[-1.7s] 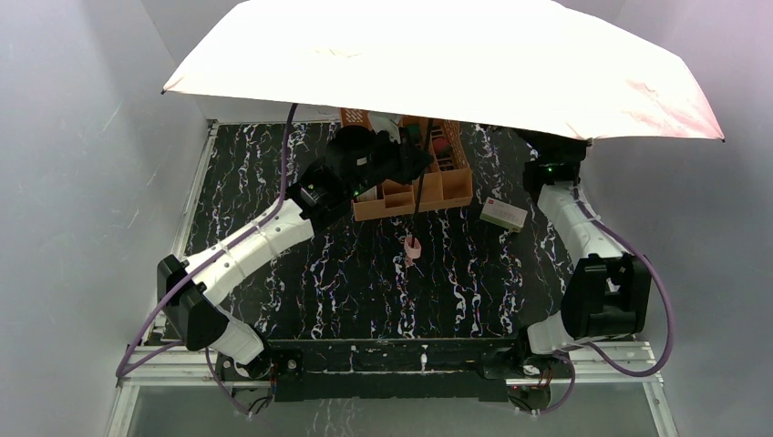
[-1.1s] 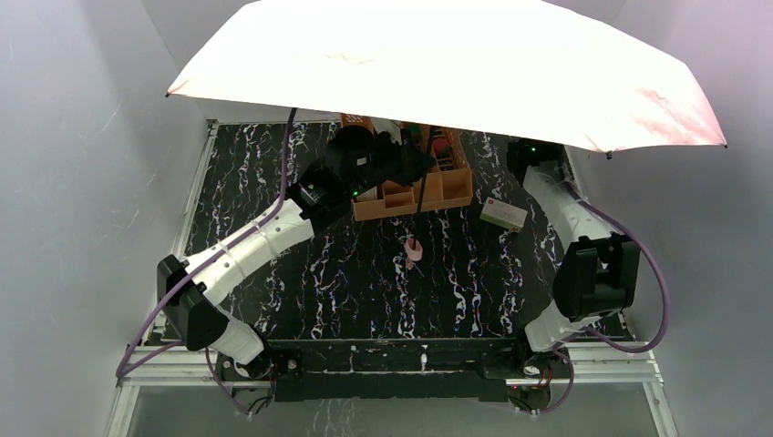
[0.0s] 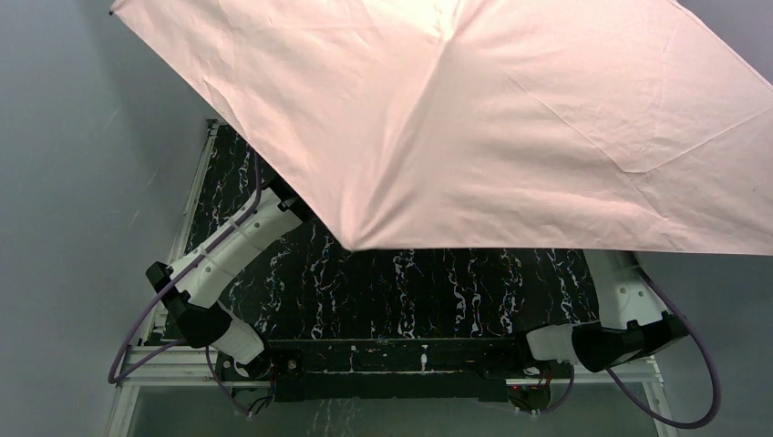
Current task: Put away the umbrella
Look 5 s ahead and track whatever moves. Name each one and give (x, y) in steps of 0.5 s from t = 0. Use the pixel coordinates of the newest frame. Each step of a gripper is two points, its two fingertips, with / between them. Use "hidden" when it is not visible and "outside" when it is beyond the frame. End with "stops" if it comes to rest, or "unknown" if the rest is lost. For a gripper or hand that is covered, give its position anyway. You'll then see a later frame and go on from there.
pink umbrella with black lining: (464, 118) (447, 85) (432, 81) (444, 80) (463, 74) (475, 70) (478, 68) (477, 71) (479, 79) (475, 91) (473, 90)
robot's left gripper: (443, 129)/(443, 130) (439, 141)/(442, 143) (425, 162)/(432, 167) (420, 160)/(430, 168) (423, 161)/(431, 167) (420, 162)/(431, 170) (422, 163)/(433, 171) (436, 171)/(438, 172) (434, 179)/(435, 180) stops
robot's right gripper: (460, 38)/(461, 37) (450, 55)/(451, 55) (427, 77)/(427, 77) (429, 74)/(429, 74) (431, 81)/(431, 81) (437, 83)/(437, 83) (435, 85)/(435, 85) (434, 90)/(435, 90) (437, 108)/(446, 111) (446, 115)/(459, 122) (460, 93)/(465, 101)

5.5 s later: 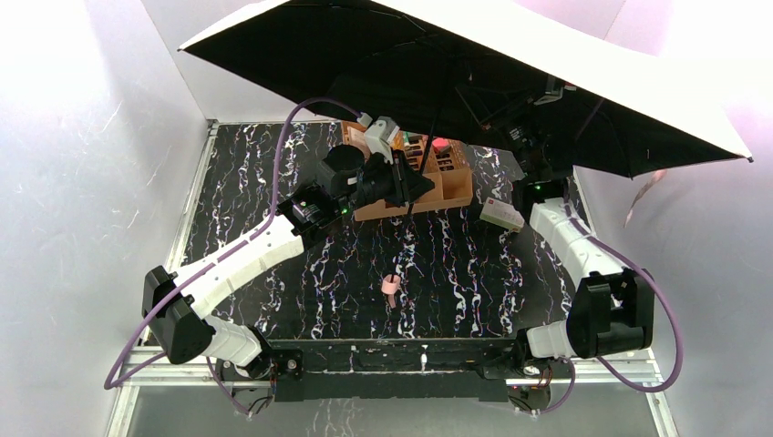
pink umbrella with black lining: (466, 83) (465, 82) (464, 81) (461, 79) (459, 78) (456, 78) (452, 88) (449, 98) (449, 102) (454, 99) (460, 101)
robot's left gripper: (431, 181)/(432, 181) (430, 181)/(431, 182) (430, 182)/(431, 183) (431, 182)/(432, 183) (431, 181)/(432, 182) (429, 177)/(430, 177) (427, 174)/(428, 175) (426, 173)/(427, 173) (411, 164)/(431, 175) (394, 222)/(412, 231) (390, 238)/(390, 238)
robot's right gripper: (461, 83)/(463, 87) (452, 69)/(456, 72) (448, 60)/(454, 67) (444, 55)/(449, 63) (440, 50)/(443, 56) (435, 55)/(435, 56) (446, 79)/(448, 80) (457, 88)/(459, 90) (431, 98)/(433, 100) (437, 89)/(439, 92) (438, 87)/(441, 91)

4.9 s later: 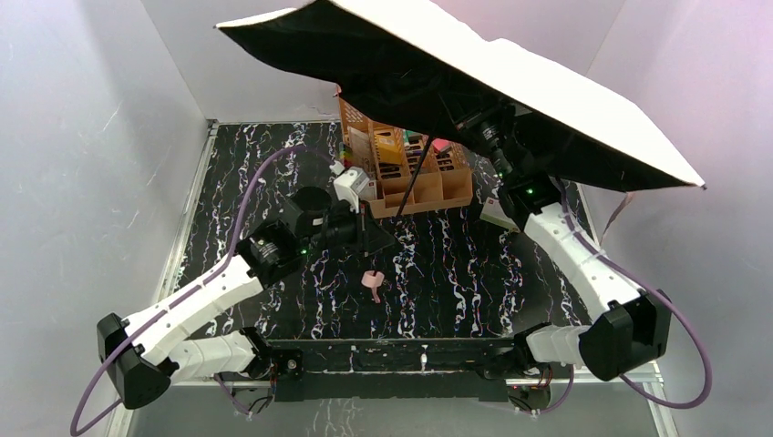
pink umbrella with black lining: (461, 98) (454, 117) (448, 130) (446, 118) (446, 113) (446, 112) (445, 112) (431, 108) (382, 112) (323, 125) (319, 157)
robot's left gripper: (393, 235)/(393, 235) (410, 182)/(410, 182) (395, 176)/(415, 187) (377, 213)/(402, 225) (392, 209)/(406, 216) (399, 208)/(405, 211) (409, 167)/(416, 171) (404, 157)/(412, 161) (365, 174)/(373, 176) (330, 208)/(337, 209) (321, 241)/(328, 242)
robot's right gripper: (442, 93)/(445, 96) (414, 155)/(417, 157) (422, 151)/(426, 154) (422, 131)/(426, 134) (421, 129)/(425, 132) (421, 129)/(424, 132) (407, 137)/(410, 139) (399, 131)/(403, 133) (351, 146)/(356, 147) (312, 178)/(316, 178) (310, 215)/(314, 216)

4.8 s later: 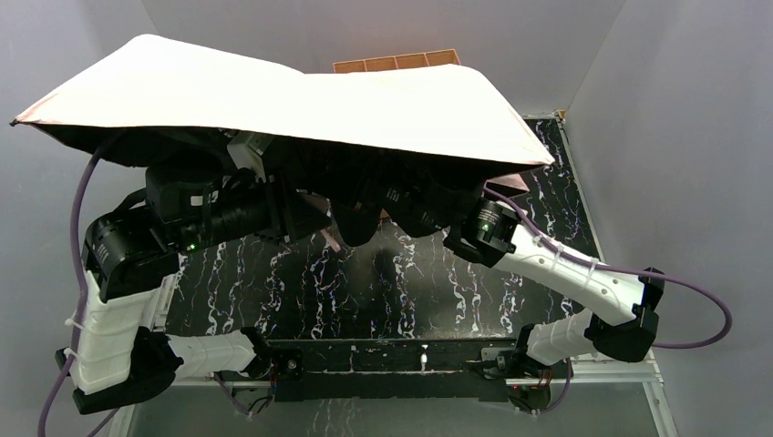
pink umbrella with black lining: (300, 130) (339, 185) (359, 202) (365, 218) (363, 226) (372, 231) (382, 235) (382, 241) (381, 246) stops
robot's left gripper: (322, 214)/(329, 215) (328, 252)/(336, 253) (348, 254)/(356, 255) (349, 269)/(356, 269) (340, 264)/(347, 263) (345, 266)/(363, 265) (333, 281)/(360, 279) (328, 225)/(351, 231) (324, 195)/(351, 199) (331, 251)/(353, 254) (338, 239)/(362, 241)
robot's right gripper: (305, 184)/(308, 184) (322, 226)/(326, 228) (345, 230)/(349, 232) (347, 248)/(351, 250) (368, 259)/(378, 265) (408, 260)/(422, 265) (433, 243)/(449, 245) (421, 204)/(437, 202) (436, 214)/(449, 211) (422, 238)/(439, 235) (421, 241)/(438, 237)

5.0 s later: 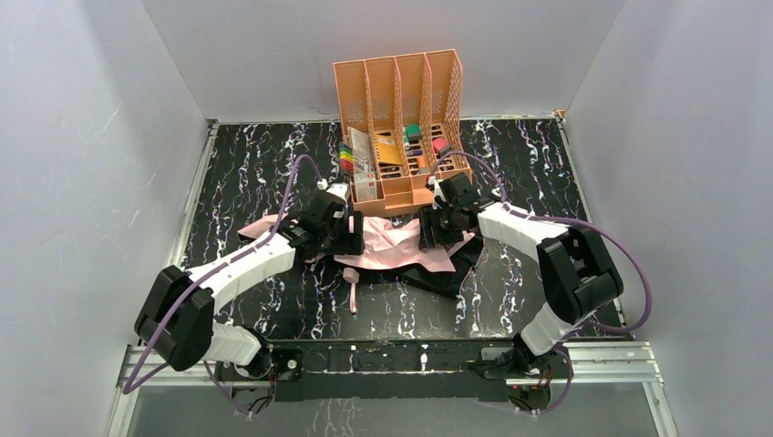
pink umbrella with black lining: (379, 251) (379, 249) (377, 249) (375, 249) (372, 253) (374, 258) (375, 263) (380, 265) (385, 268) (379, 268) (372, 269)
robot's left gripper: (339, 243)/(362, 245) (314, 198)/(342, 200) (252, 214)/(277, 205) (254, 225)/(260, 222) (273, 242)/(277, 240) (316, 248)/(321, 246) (356, 247)/(360, 247) (373, 243)/(378, 243) (363, 220)/(377, 223) (338, 214)/(357, 218) (340, 244)/(356, 245)
robot's right gripper: (420, 246)/(437, 243) (443, 201)/(460, 197) (464, 209)/(474, 208) (468, 221)/(472, 221) (451, 249)/(456, 250) (420, 262)/(425, 262) (391, 271)/(397, 270) (373, 278)/(381, 277) (406, 270)/(424, 265) (428, 270)/(450, 264) (395, 296)/(409, 292)

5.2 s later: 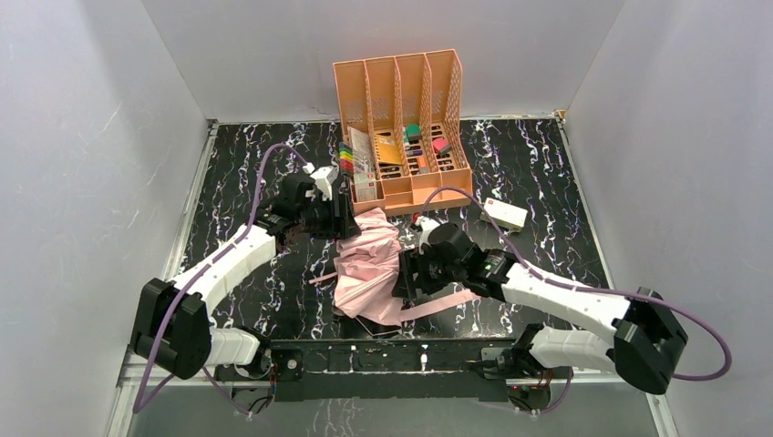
robot's right gripper: (392, 292)/(413, 285) (402, 318)/(417, 303) (392, 315)/(405, 299) (393, 311)/(408, 299) (396, 306)/(414, 296) (385, 308)/(395, 302) (377, 284)/(377, 284) (381, 270)/(391, 266) (407, 308)/(423, 303) (391, 308)/(405, 306) (386, 310)/(390, 310)

